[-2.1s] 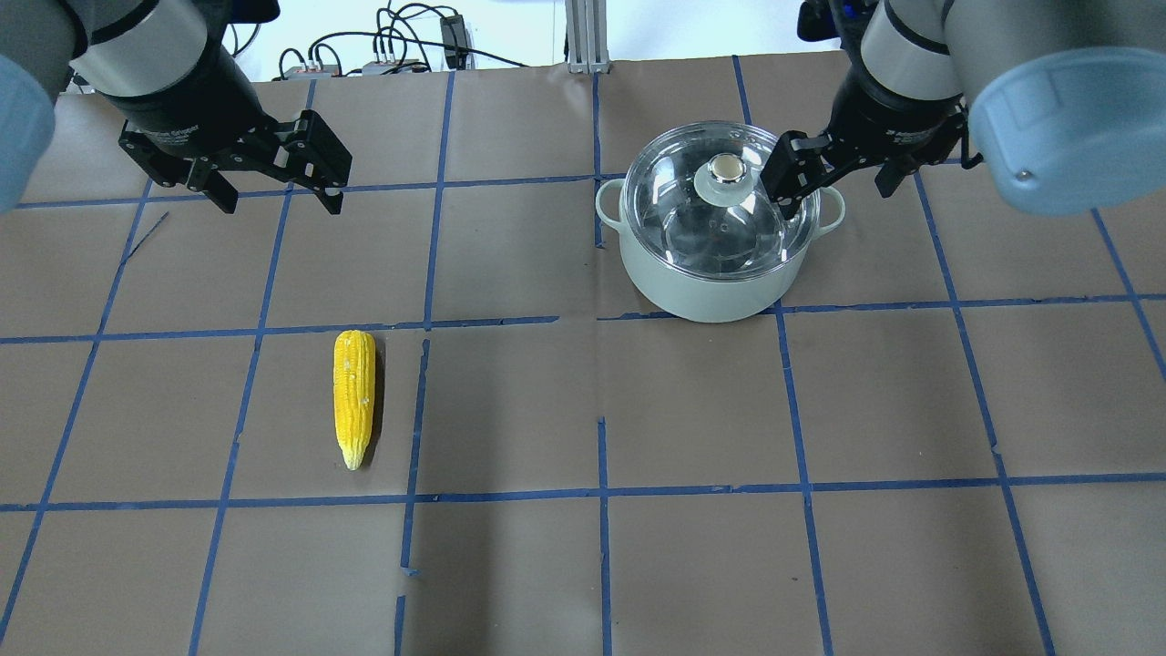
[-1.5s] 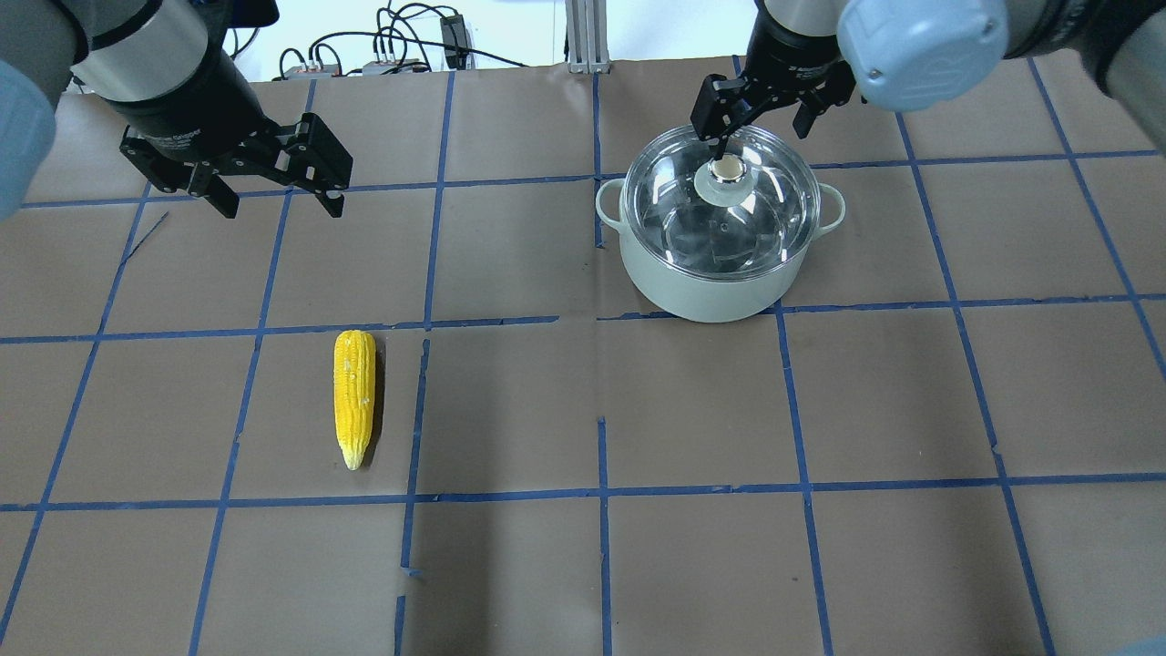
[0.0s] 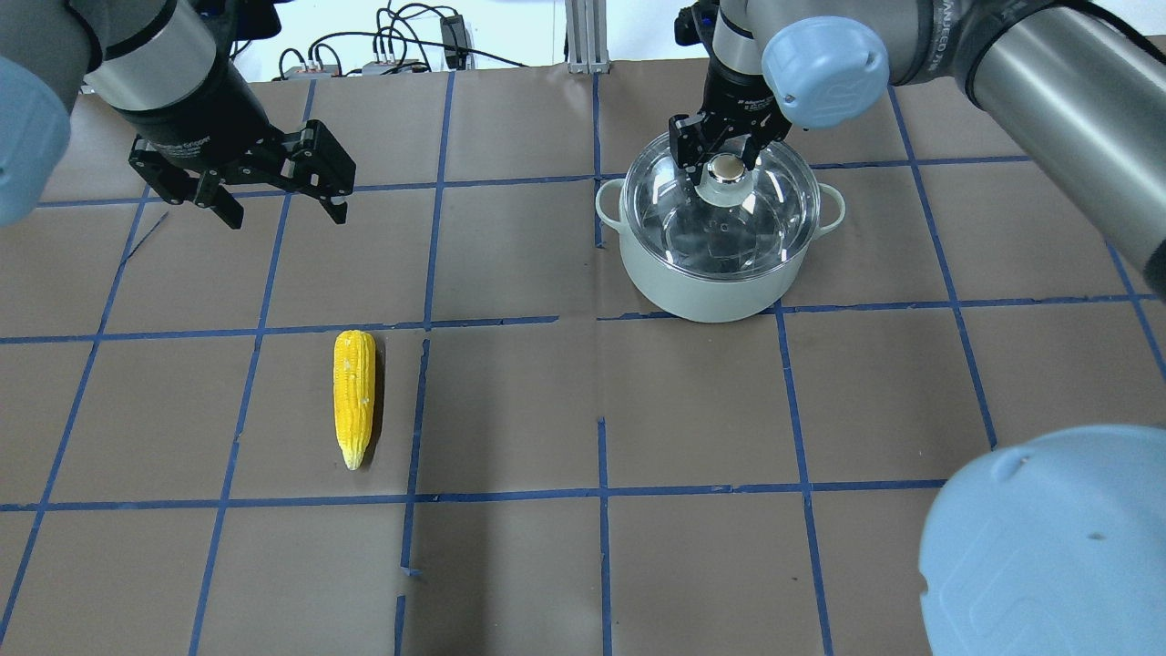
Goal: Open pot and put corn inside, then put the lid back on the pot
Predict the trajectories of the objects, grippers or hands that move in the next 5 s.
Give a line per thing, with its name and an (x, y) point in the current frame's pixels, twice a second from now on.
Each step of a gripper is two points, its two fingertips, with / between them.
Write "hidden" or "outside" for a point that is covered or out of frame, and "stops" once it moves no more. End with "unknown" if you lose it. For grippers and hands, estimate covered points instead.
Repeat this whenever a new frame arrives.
glass pot lid: (718, 200) (720, 200) (756, 196) (819, 200) (840, 230) (862, 261) stops
yellow corn cob: (353, 397) (353, 397) (353, 397) (353, 397) (353, 397) (353, 397) (354, 397) (357, 395) (429, 333) (537, 254) (609, 219)
robot's left gripper: (244, 221)/(340, 215) (245, 222)/(340, 217) (238, 222)/(333, 217) (216, 247)/(298, 244) (268, 311)/(338, 307) (305, 351)/(370, 343) (322, 368)/(384, 357) (345, 371)/(375, 368) (418, 299)/(436, 297) (529, 218)/(548, 216) (601, 177)/(621, 175)
robot's right gripper: (695, 179)/(747, 165) (704, 181)/(741, 171) (728, 164)/(768, 153) (812, 162)/(861, 151) (840, 214)/(892, 204) (842, 226)/(894, 215) stops

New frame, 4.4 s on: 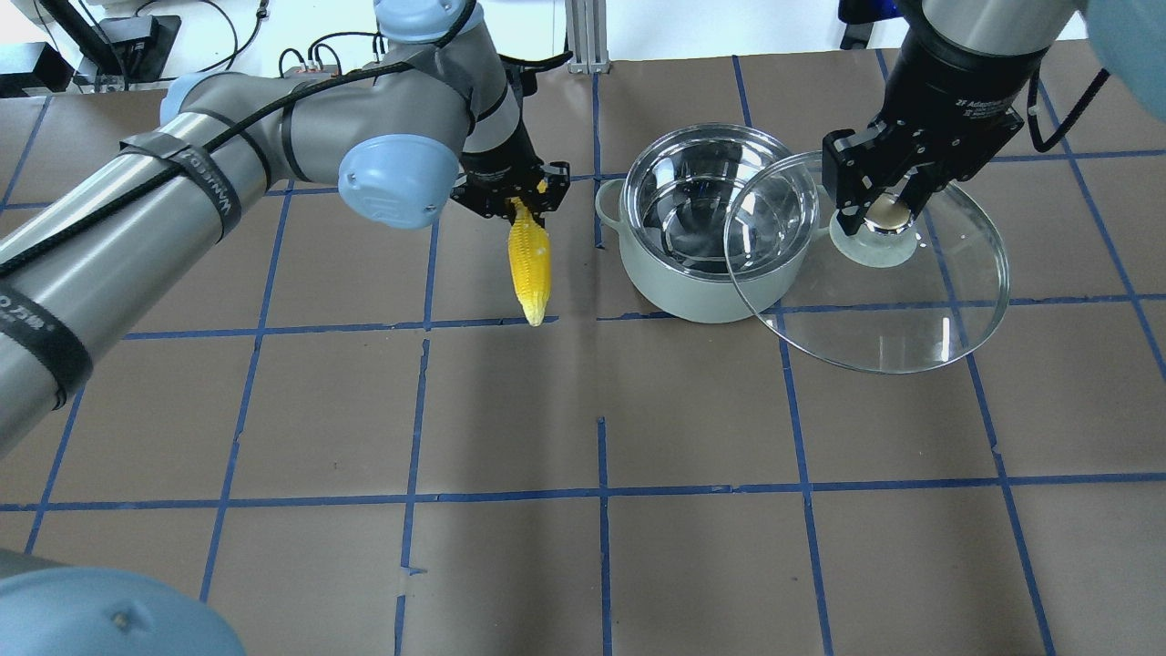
glass pot lid: (867, 261) (867, 261) (867, 261) (867, 261) (858, 253) (843, 241) (798, 218) (753, 195) (735, 191) (729, 196) (726, 198)
yellow corn cob: (528, 259) (602, 221) (659, 202) (676, 195) (700, 203) (729, 217) stops
robot's left gripper: (520, 224)/(539, 222) (593, 180)/(613, 178) (648, 164)/(668, 163) (660, 154)/(698, 152) (623, 149)/(694, 143) (488, 144)/(563, 138) (321, 195)/(404, 192) (278, 186)/(370, 185) (286, 188)/(376, 186) stops
robot's right gripper: (847, 227)/(898, 216) (847, 227)/(898, 216) (847, 227)/(899, 215) (847, 227)/(898, 215) (846, 230)/(897, 219) (824, 208)/(873, 197) (761, 186)/(802, 175) (731, 172)/(769, 161) (720, 169)/(757, 159) (717, 178)/(753, 167) (715, 179)/(750, 169)

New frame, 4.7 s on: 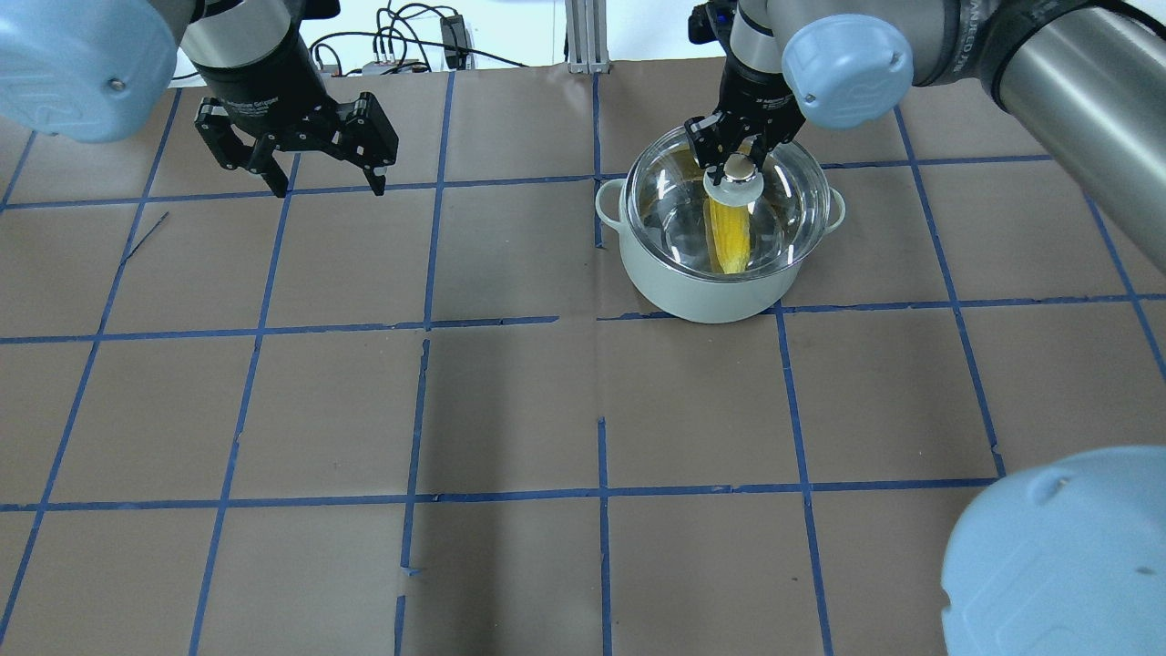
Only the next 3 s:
robot's right gripper: (716, 179)/(752, 169) (714, 179)/(750, 168) (706, 181)/(741, 170) (702, 182)/(737, 170) (696, 166)/(744, 152) (700, 147)/(773, 125) (752, 187)/(835, 164)

